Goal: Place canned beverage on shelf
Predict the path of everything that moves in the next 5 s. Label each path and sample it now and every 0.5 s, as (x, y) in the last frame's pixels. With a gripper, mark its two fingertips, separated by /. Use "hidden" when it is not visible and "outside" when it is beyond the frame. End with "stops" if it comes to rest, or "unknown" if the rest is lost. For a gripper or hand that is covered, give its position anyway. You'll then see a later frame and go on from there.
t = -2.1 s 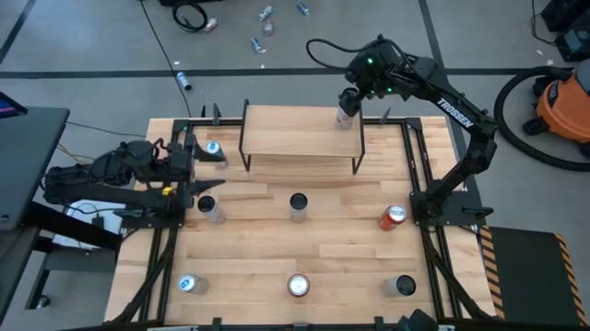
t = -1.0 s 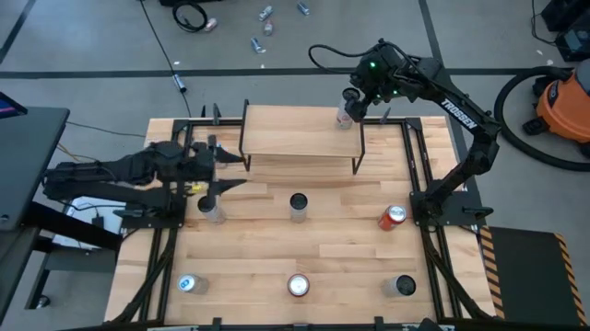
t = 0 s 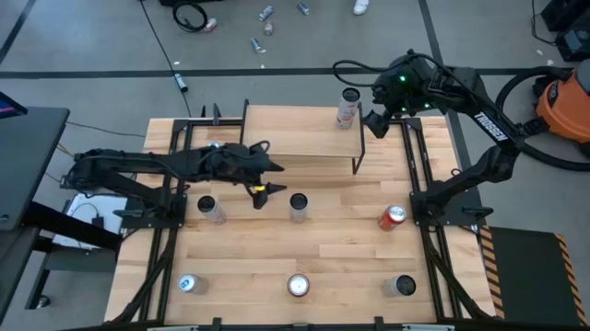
robot's left gripper: (286, 172)/(288, 190) (295, 186)/(297, 203) (298, 191)/(300, 208) (300, 192)/(302, 208) (301, 195)/(302, 211) (301, 195)/(302, 211) (301, 195)/(303, 211) (301, 200)/(302, 217) stops

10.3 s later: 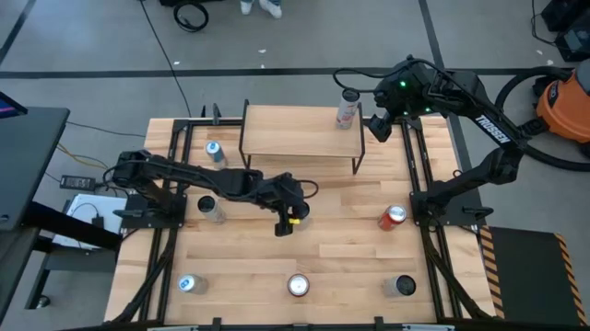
robot's right gripper: (363, 124)/(376, 107) (363, 125)/(376, 107) (363, 125)/(376, 107) (363, 125)/(376, 107) (363, 125)/(376, 107) (363, 124)/(376, 107) (360, 121)/(373, 104) (346, 102)/(360, 85) (338, 76)/(352, 60) (337, 65)/(352, 49) (337, 64)/(352, 48)

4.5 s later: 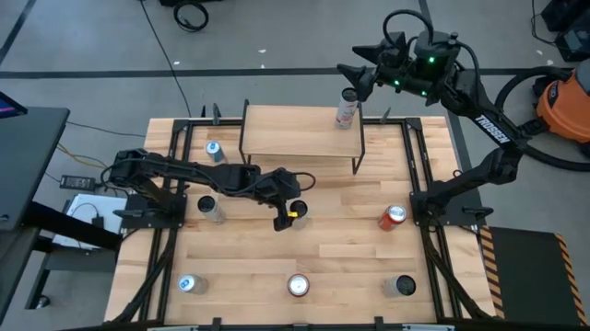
silver can with black top: (299, 214) (299, 214) (299, 214) (298, 213) (297, 206) (300, 200) (303, 186) (300, 162) (293, 132) (289, 114) (284, 119)
robot's left gripper: (299, 194)/(301, 218) (302, 197)/(304, 221) (302, 198)/(305, 221) (301, 201)/(303, 218) (299, 197)/(301, 213) (304, 191)/(305, 208) (305, 173)/(307, 190) (300, 149)/(304, 165) (292, 115)/(298, 130) (283, 99)/(291, 112) (281, 103)/(289, 116)
robot's right gripper: (337, 65)/(352, 49) (337, 64)/(352, 48) (337, 63)/(352, 47) (337, 61)/(352, 45) (337, 60)/(352, 44) (336, 72)/(350, 55) (338, 100)/(348, 82) (343, 113)/(353, 96) (343, 113)/(354, 96) (338, 114)/(349, 98) (337, 115)/(348, 99)

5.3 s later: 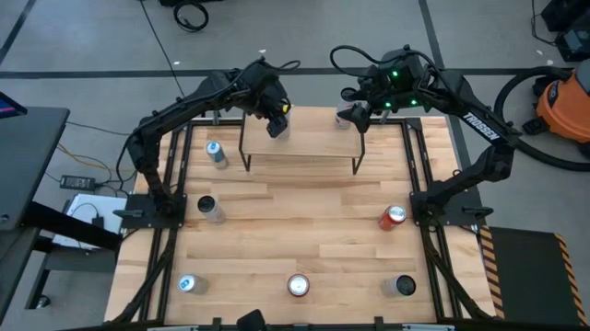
robot's left gripper: (279, 108)/(287, 121) (279, 108)/(287, 122) (279, 110)/(286, 124) (279, 108)/(287, 123) (272, 98)/(280, 114) (254, 101)/(263, 116) (249, 103)/(258, 119) stops
robot's right gripper: (337, 115)/(348, 99) (337, 115)/(348, 99) (337, 115)/(347, 99) (334, 111)/(344, 94) (319, 112)/(328, 95) (292, 114)/(300, 95) (277, 115)/(285, 96) (276, 118)/(283, 99) (275, 118)/(282, 99) (274, 121)/(282, 102) (276, 116)/(283, 101)

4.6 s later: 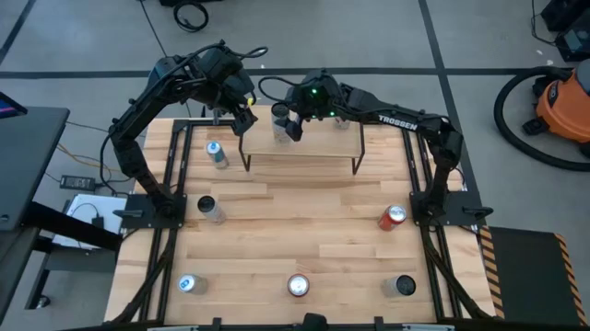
silver can with black top: (281, 122) (282, 120) (296, 116) (309, 107) (314, 104) (317, 109) stops
robot's right gripper: (275, 122)/(282, 103) (278, 115)/(284, 101) (290, 108)/(298, 94) (304, 99)/(314, 86) (310, 97)/(320, 84) (313, 103)/(323, 91) (313, 104)/(325, 91) (311, 103)/(324, 90) (312, 104)/(324, 91) (312, 100)/(324, 87) (321, 96)/(332, 81)

